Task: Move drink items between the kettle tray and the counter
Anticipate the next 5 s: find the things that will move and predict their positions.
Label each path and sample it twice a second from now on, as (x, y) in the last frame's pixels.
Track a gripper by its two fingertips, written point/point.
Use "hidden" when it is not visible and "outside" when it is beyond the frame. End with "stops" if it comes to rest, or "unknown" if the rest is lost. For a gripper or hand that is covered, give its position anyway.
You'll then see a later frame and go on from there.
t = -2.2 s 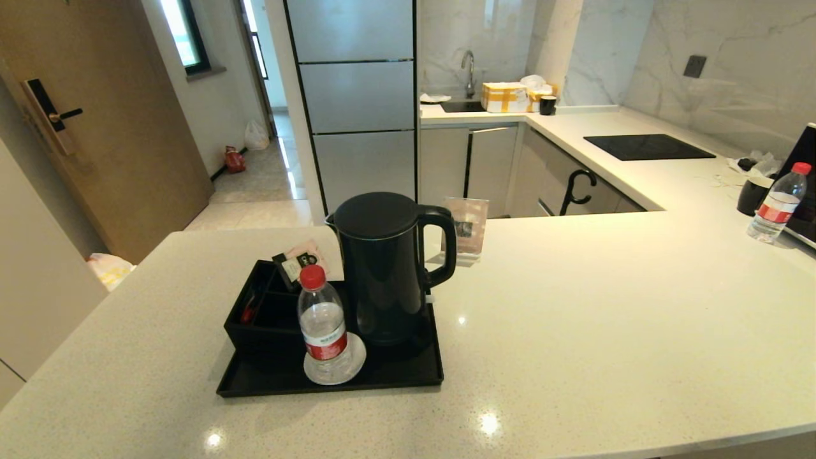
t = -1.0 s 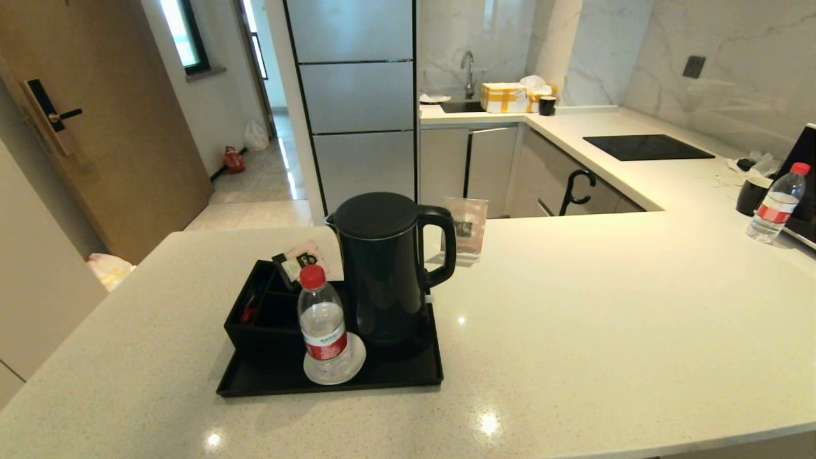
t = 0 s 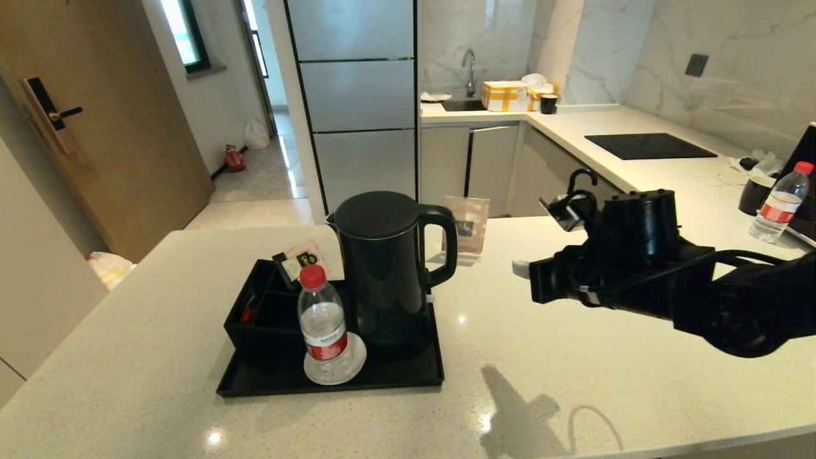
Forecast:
black electric kettle: (386, 266) (386, 266) (386, 266) (386, 266) (386, 266) (385, 265) (388, 264) (396, 253) (404, 231) (461, 218) (534, 210)
robot's right gripper: (514, 272)/(516, 272) (467, 253)/(481, 249) (451, 262)/(487, 253) (436, 258)/(480, 247) (422, 217)/(469, 213) (420, 224)/(468, 221) (429, 226)/(458, 224) (442, 221)/(452, 220) (450, 200)/(462, 200) (507, 185)/(519, 186) (581, 193)/(593, 194)

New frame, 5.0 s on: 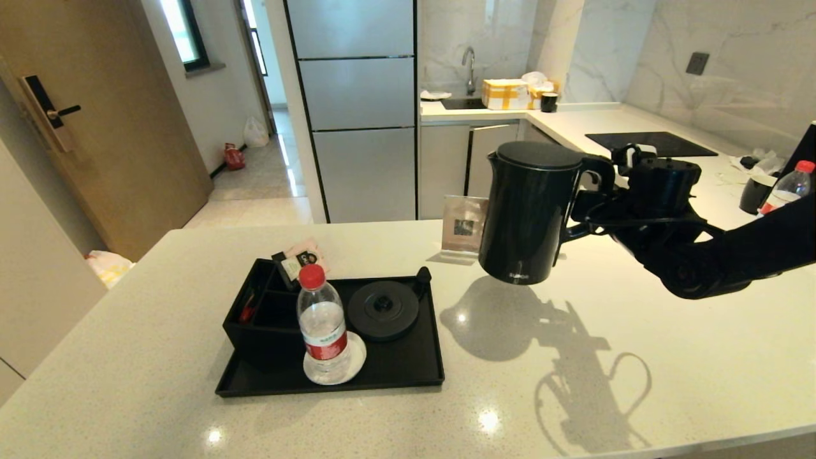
black electric kettle: (534, 210) (551, 246) (553, 257) stops
robot's right gripper: (581, 193)/(593, 194) (593, 217)/(607, 217) (595, 236)/(608, 236) (596, 240)/(616, 241) (588, 244)/(630, 245) (588, 244)/(639, 245) (596, 246)/(652, 246) (607, 242)/(668, 240) (669, 258)/(684, 257) outside outside

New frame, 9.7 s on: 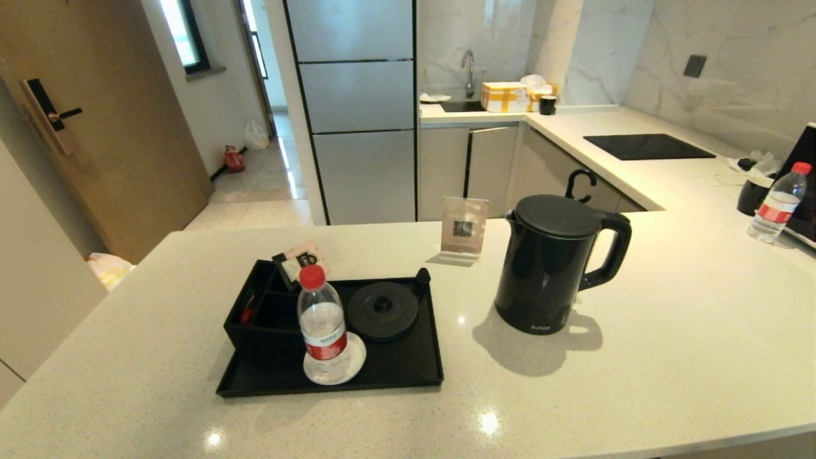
robot's right gripper: outside outside (697, 315)/(699, 315) (615, 266)/(616, 266) (605, 267)/(606, 267) (602, 267)/(623, 269) (598, 256)/(638, 261) (601, 245)/(644, 251) (598, 256)/(641, 258) (582, 250)/(624, 251) (575, 244)/(617, 245)

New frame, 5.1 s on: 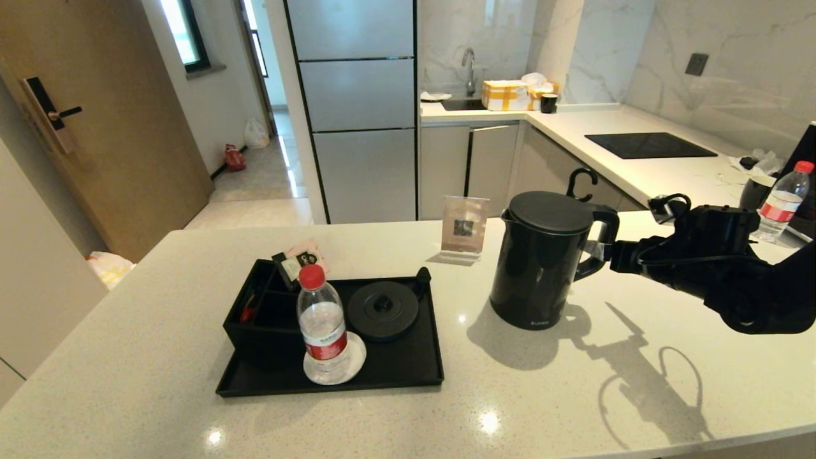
black electric kettle: (547, 259) (547, 259) (546, 259) (543, 259) (541, 259) (543, 261) (546, 264) (505, 235) (463, 218) (396, 233) (375, 250)
robot's right gripper: (575, 245)/(616, 246) (573, 246)/(615, 247) (571, 247)/(612, 248) (568, 248)/(611, 249) (569, 247)/(605, 249) (584, 248)/(592, 249) (581, 246)/(590, 247) (549, 217)/(560, 219) (508, 196)/(519, 198) (442, 201)/(453, 201) (424, 220)/(435, 220)

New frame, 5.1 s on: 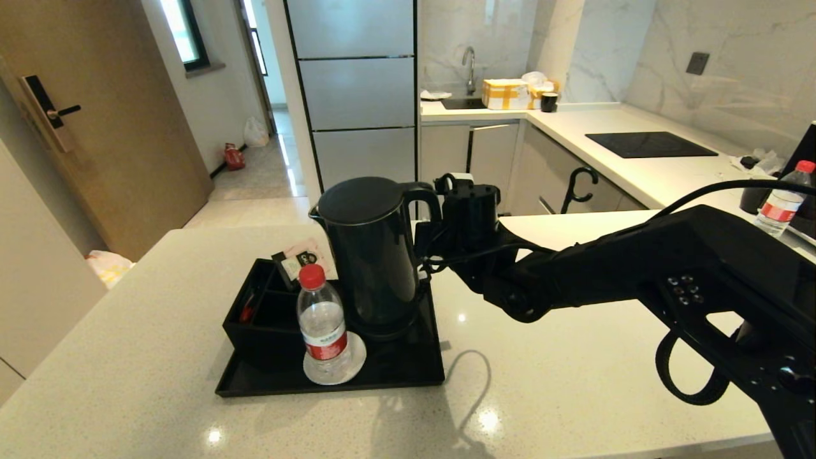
black electric kettle: (375, 252) (374, 257) (376, 259) (379, 263) (379, 263) (379, 269) stops
robot's right gripper: (424, 222)/(435, 221) (424, 227)/(434, 227) (424, 230)/(435, 230) (417, 230)/(452, 229) (413, 240)/(459, 238) (413, 251)/(465, 248) (427, 265)/(482, 261) (508, 247)/(529, 248) outside outside outside

